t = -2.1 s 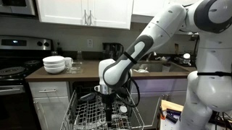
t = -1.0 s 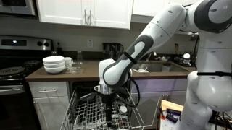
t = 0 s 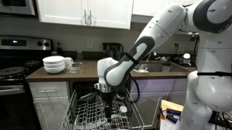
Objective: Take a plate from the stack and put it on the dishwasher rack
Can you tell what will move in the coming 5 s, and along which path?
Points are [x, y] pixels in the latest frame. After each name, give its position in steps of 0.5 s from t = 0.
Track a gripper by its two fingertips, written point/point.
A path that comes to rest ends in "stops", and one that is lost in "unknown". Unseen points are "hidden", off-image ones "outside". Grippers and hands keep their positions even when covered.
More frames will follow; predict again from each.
gripper: [111, 112]/[110, 122] [112, 103]/[111, 113] [121, 85]/[121, 96] [123, 69]/[121, 81] [125, 62]/[122, 73] [125, 61]/[123, 73] [126, 53]/[124, 64] [113, 49]/[112, 59] [113, 49]/[111, 59] [112, 51]/[111, 61] [106, 59]/[104, 69]

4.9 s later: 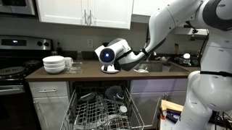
gripper: [107, 57]/[106, 67] [107, 61]/[104, 71] [110, 61]/[108, 70] [113, 63]/[111, 71] [112, 61]/[110, 70] [112, 61]/[110, 70] [109, 61]/[107, 70] [107, 63]/[106, 70] [108, 63]/[107, 71] stops

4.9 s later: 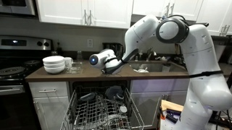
gripper: [109, 64]/[107, 71] [109, 65]/[108, 71] [110, 65]/[109, 71] [110, 66]/[109, 71] [109, 69]/[109, 70] [109, 69]/[109, 70] [106, 69]/[106, 69] [104, 69]/[103, 70] [104, 66]/[103, 71] stops

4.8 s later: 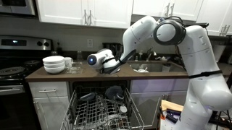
white plate: [111, 68] [111, 68] [111, 68] [111, 68] [110, 67] [109, 66] [107, 66] [105, 67] [104, 69] [102, 71] [101, 74]
gripper: [105, 64]/[104, 70] [104, 66]/[104, 68] [104, 67]/[104, 68] [105, 66]/[105, 67] [102, 65]/[102, 66] [102, 66]/[102, 67] [101, 69]/[101, 70] [100, 70]/[100, 71] [98, 71]/[98, 72] [101, 77]/[101, 77] [101, 79]/[101, 79]

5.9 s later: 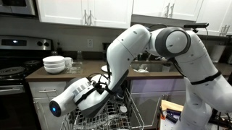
white plate: [100, 80] [99, 83] hidden hidden hidden hidden hidden hidden [110, 111] [113, 112] [114, 112]
gripper: [98, 86]/[98, 86] [95, 89]/[95, 89] [91, 92]/[90, 93] [92, 91]/[92, 92] [91, 98]/[91, 99] [90, 108]/[90, 109] [95, 111]/[94, 112] [102, 111]/[102, 112] [103, 111]/[102, 112] [108, 113]/[108, 114] [117, 109]/[117, 110]

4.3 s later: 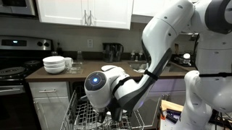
white plate: [111, 112] [115, 112] [112, 112] [111, 112] [111, 111] [113, 110] [115, 109] [113, 111] [113, 117] [115, 122] [117, 126]
gripper: [105, 113]/[104, 114] [114, 110]/[114, 111] [114, 109]/[114, 110] [113, 108]/[113, 109] [114, 108]/[114, 109] [115, 105]/[115, 106] [118, 103]/[119, 104] [117, 103]/[117, 103] [117, 109]/[117, 109] [118, 114]/[118, 115] [120, 118]/[120, 118]

